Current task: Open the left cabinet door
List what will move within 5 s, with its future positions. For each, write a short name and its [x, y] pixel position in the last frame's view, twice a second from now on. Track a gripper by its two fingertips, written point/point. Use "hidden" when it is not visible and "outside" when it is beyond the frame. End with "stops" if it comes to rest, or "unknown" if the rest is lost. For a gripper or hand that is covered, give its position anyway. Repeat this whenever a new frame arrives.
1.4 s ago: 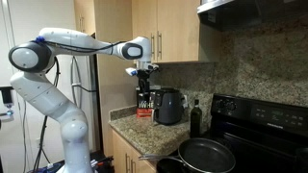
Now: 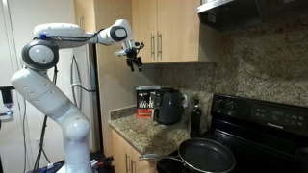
gripper: [141, 72]/[134, 72] [138, 59]/[131, 59] [143, 53]/[136, 54] [146, 49]/[139, 50] [150, 51]/[144, 51] [152, 51]/[146, 51] [156, 52]/[150, 53] [156, 52]/[152, 52] [154, 52]/[152, 52] [153, 52]/[152, 52] [151, 51]/[150, 51]

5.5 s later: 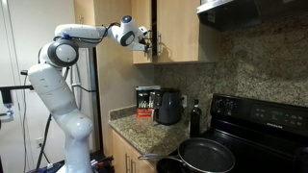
light wooden cabinet door: [142, 30] [141, 30] [141, 31] [140, 30] [139, 30] [137, 30] [132, 30] [131, 30] [126, 30] [120, 30] [122, 30]
gripper: [146, 51]/[145, 51] [144, 51]/[142, 51] [144, 51]/[142, 51] [141, 51]/[140, 51] [142, 51]/[141, 51] [137, 51]/[135, 51] [129, 50]/[128, 50] [127, 50]/[125, 50] [119, 50]/[118, 50] [98, 59]/[96, 59] [106, 63]/[102, 64]

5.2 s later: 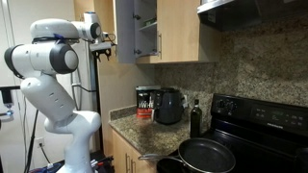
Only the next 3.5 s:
light wooden cabinet door: [125, 30] [126, 30] [126, 30] [126, 30] [124, 30] [122, 30] [117, 30] [115, 30]
gripper: [108, 60]/[101, 61] [117, 38]/[106, 44] [126, 35]/[115, 41] [140, 40]/[130, 44] [135, 42]/[125, 43] [129, 45]/[119, 44] [114, 55]/[103, 53] [121, 55]/[110, 57]

